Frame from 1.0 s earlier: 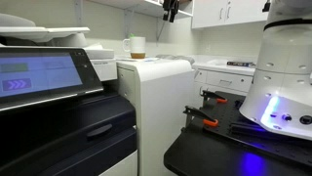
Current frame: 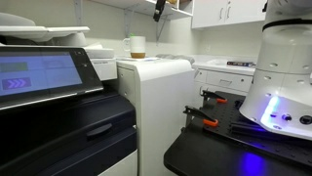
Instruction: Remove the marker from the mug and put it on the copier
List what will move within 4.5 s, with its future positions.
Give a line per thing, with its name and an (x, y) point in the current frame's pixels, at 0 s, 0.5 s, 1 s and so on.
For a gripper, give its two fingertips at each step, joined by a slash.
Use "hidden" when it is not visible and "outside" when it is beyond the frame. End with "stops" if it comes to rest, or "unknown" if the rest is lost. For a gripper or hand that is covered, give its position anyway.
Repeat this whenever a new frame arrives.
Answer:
green marker: (137, 44) (137, 44) (137, 44) (137, 44) (138, 41) (139, 39) (139, 40) (139, 43) (139, 48) (138, 56)
gripper: (156, 21)/(156, 19) (144, 28)/(145, 27) (139, 34)/(140, 34) (137, 38)/(138, 38) (136, 42)/(137, 42) (137, 40)/(138, 40) (138, 21)/(140, 21) (138, 29)/(139, 28) (139, 50)/(139, 50) (135, 43)/(134, 42)

